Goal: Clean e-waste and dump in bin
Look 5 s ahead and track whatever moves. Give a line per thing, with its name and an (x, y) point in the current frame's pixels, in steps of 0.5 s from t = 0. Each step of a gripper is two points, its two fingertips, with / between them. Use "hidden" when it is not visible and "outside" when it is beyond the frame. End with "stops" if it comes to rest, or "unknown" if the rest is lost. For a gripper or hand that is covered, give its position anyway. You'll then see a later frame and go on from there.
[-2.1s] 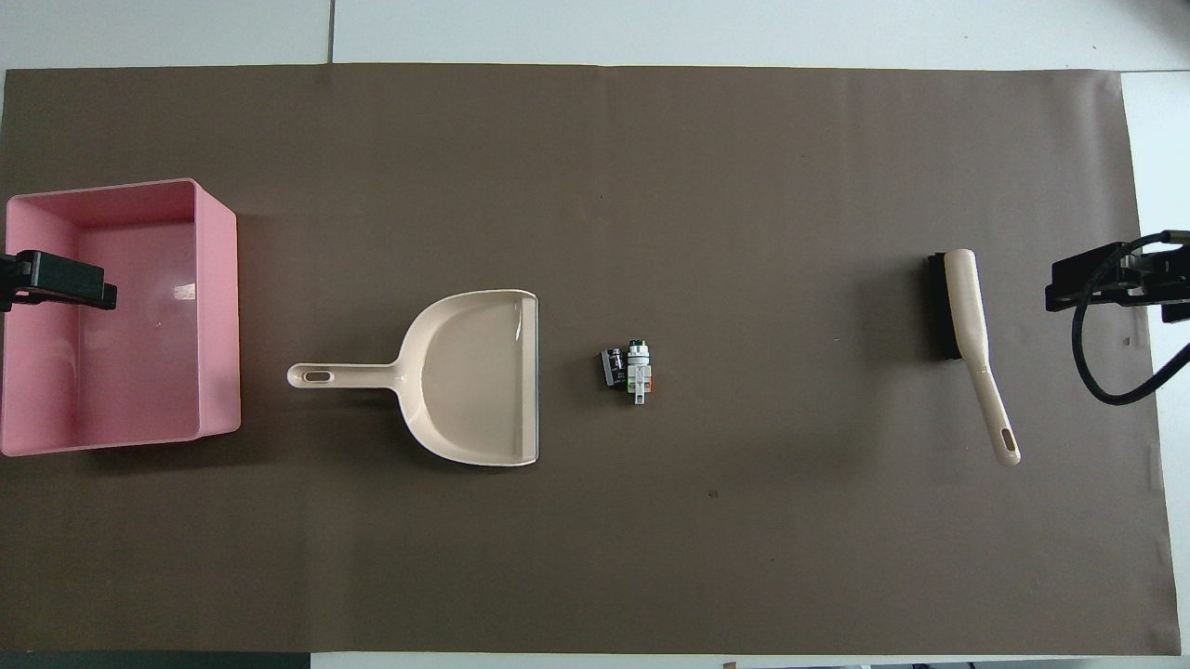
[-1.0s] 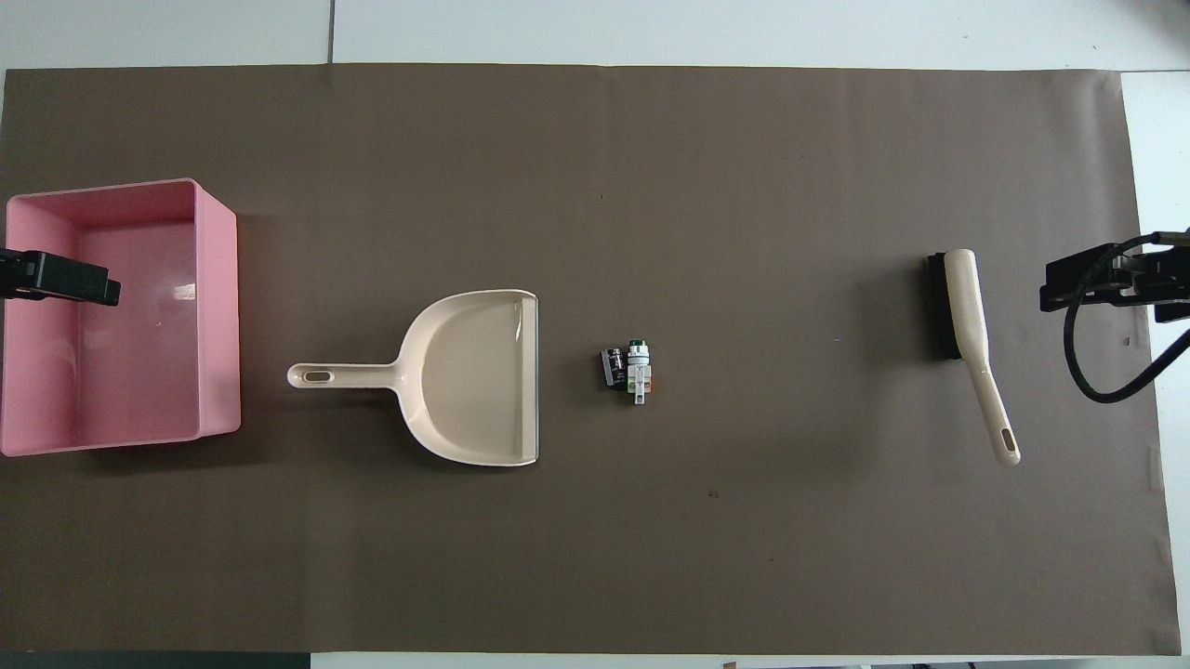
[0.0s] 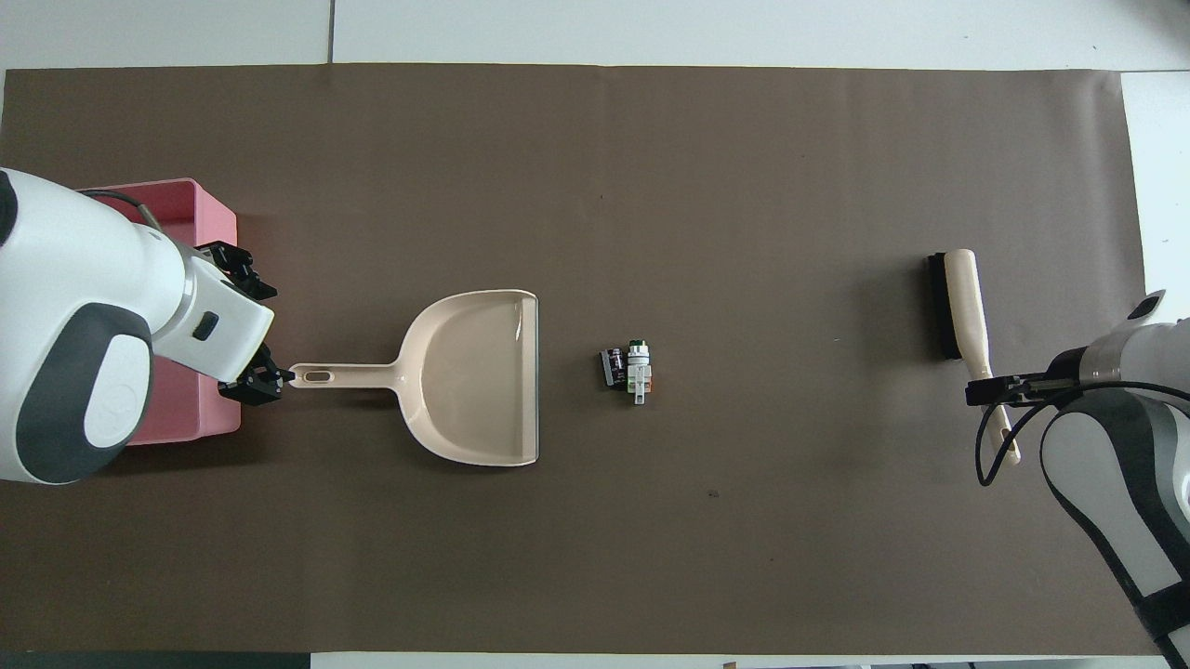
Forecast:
beige dustpan: (454, 377) (454, 377) (454, 377) (454, 375) (454, 371) (454, 368) (473, 378) stops
beige hand brush with black bristles: (971, 344) (971, 344) (971, 344) (961, 334) (937, 312) (818, 332) (726, 376) (678, 401) (619, 407) (558, 403) (541, 406)
black cylindrical capacitor: (614, 368) (614, 368) (614, 368) (614, 368) (614, 368) (614, 368) (614, 368) (610, 368) (566, 375) (495, 384) (473, 376)
white and orange push-button switch: (638, 372) (638, 372) (638, 372) (638, 372) (638, 372) (638, 372) (638, 372) (635, 373) (590, 376) (528, 374) (507, 366)
robot's left gripper: (280, 370)/(263, 293) (352, 401)/(348, 331) (365, 412)/(359, 346) (376, 406)/(369, 345) (377, 387)/(374, 364) (370, 386)/(367, 362) (397, 392)/(396, 368) stops
robot's right gripper: (1044, 391)/(973, 394) (1029, 406)/(964, 410) (1018, 405)/(966, 408) (997, 404)/(979, 405) (974, 381)/(954, 381) (836, 393)/(816, 392) (734, 442)/(714, 442) (697, 463)/(678, 465) (643, 471)/(624, 473) (559, 464)/(540, 465) (558, 465)/(539, 468)

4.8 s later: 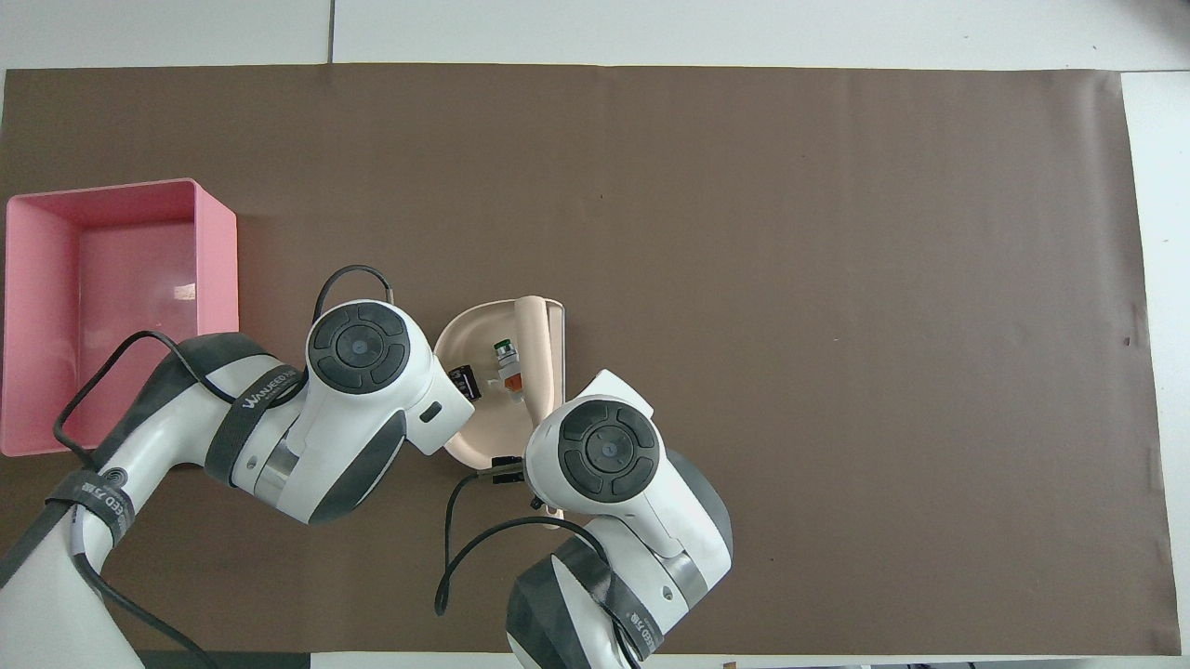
beige dustpan: (485, 387) (470, 379) (436, 370) (338, 346) (170, 308) (54, 286) (52, 302) (62, 327) (21, 319) (118, 324) (323, 349)
beige hand brush with black bristles: (539, 400) (575, 399) (749, 334) (900, 308) (981, 318) (995, 335) (991, 346) stops
black cylindrical capacitor: (465, 385) (474, 368) (442, 358) (347, 336) (164, 312) (26, 300) (90, 298) (184, 300) (197, 299) hidden hidden
white and orange push-button switch: (509, 368) (500, 363) (471, 355) (380, 331) (214, 292) (95, 271) (133, 281) (185, 290) (177, 292) hidden hidden
robot's left gripper: (403, 393)/(403, 369) (386, 384)/(388, 360) (362, 377)/(364, 353) (265, 357)/(266, 331) (49, 335)/(47, 307) outside outside outside outside outside (227, 343)/(231, 317)
robot's right gripper: (557, 464)/(538, 466) (569, 475)/(549, 477) (740, 419)/(717, 419) (959, 373)/(937, 373) (1005, 384)/(985, 383) (1018, 399)/(999, 398) (1017, 407)/(998, 406) (1048, 405)/(982, 404) (1038, 345)/(962, 346) (1043, 302)/(952, 301) outside/(1083, 295)

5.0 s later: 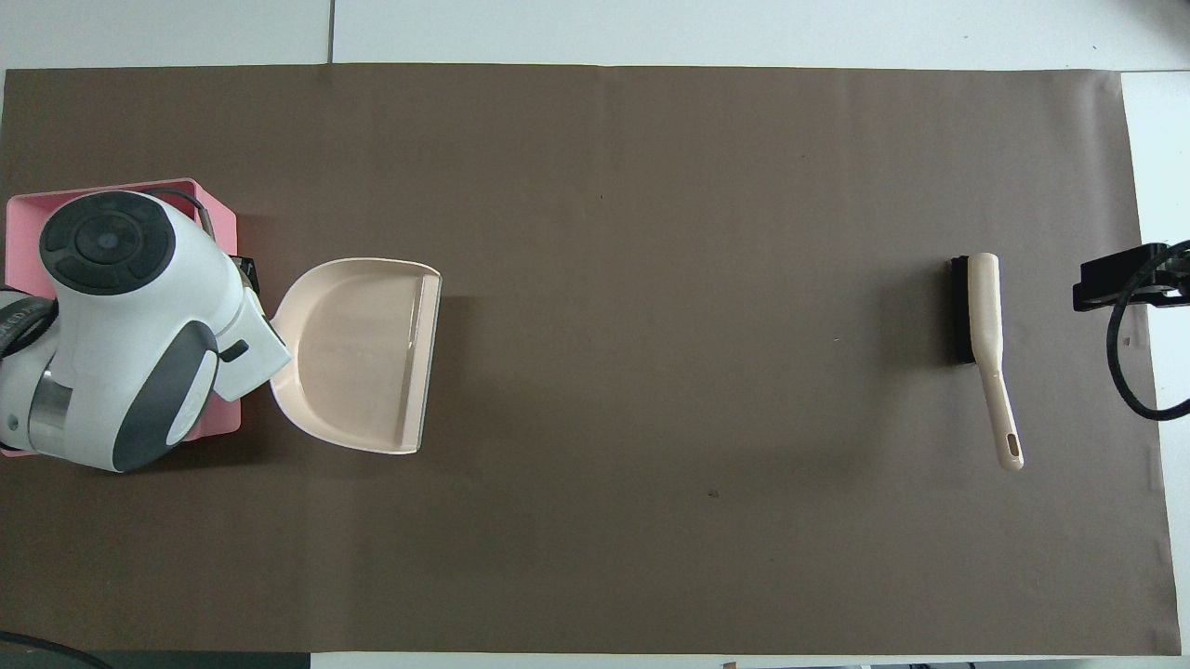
beige dustpan: (340, 351) (400, 358) stops
robot's left gripper: (238, 345)/(243, 319) (319, 347)/(323, 324) (324, 350)/(328, 327) (314, 357)/(321, 306) (253, 385)/(221, 318) (250, 353)/(172, 334) (156, 281)/(63, 279) (76, 282)/outside (77, 294)/outside (79, 295)/outside unknown
robot's right gripper: outside/(1087, 295) outside/(1091, 299) (1187, 327)/(1074, 312) (1183, 326)/(1067, 314) (1183, 313)/(1065, 303) stops

